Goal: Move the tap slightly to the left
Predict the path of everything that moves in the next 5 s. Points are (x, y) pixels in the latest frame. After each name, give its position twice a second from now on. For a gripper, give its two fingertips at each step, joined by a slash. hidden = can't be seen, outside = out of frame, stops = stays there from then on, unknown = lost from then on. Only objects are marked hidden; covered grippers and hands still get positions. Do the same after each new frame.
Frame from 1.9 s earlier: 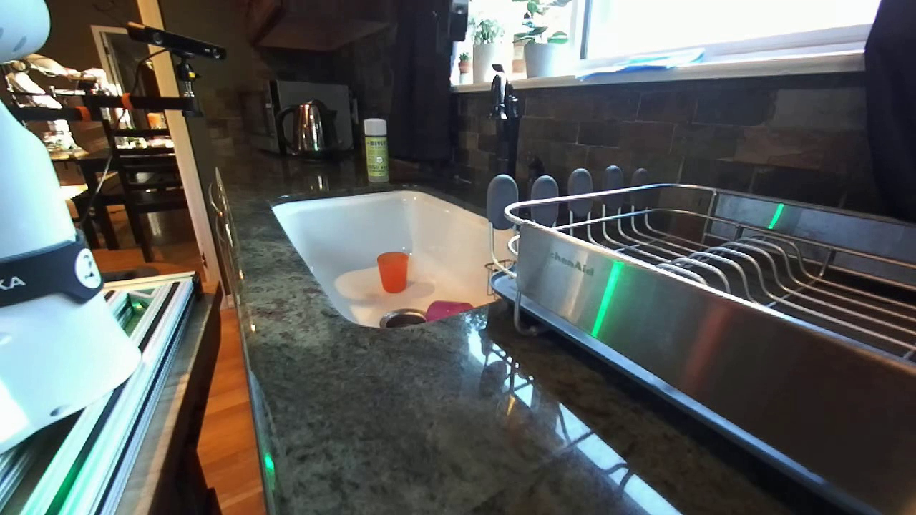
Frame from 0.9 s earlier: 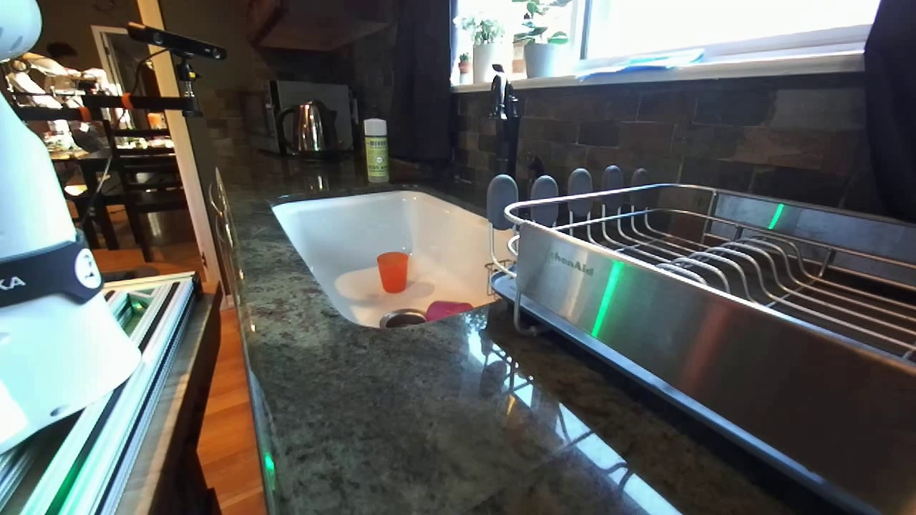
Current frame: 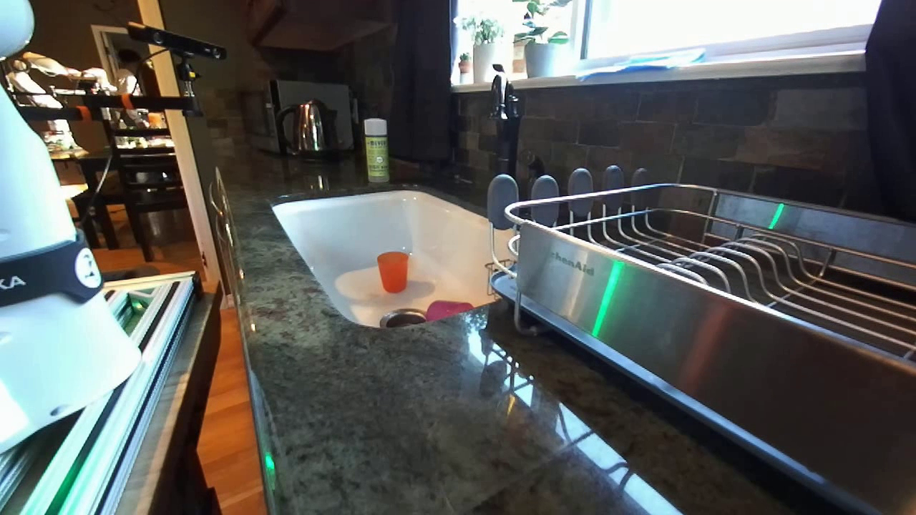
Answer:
dark metal tap: (507, 119) (507, 119) (507, 119) (507, 119) (507, 119) (504, 119) (497, 119) (491, 119) (484, 119) (478, 119) (475, 119)
black robot gripper: outside outside outside (453, 42)/(509, 34) (466, 63)/(521, 54) (459, 78)/(514, 70) (444, 88)/(495, 80) (428, 98)/(476, 90) (412, 105)/(457, 98) (396, 110)/(440, 106) (385, 77)/(425, 74)

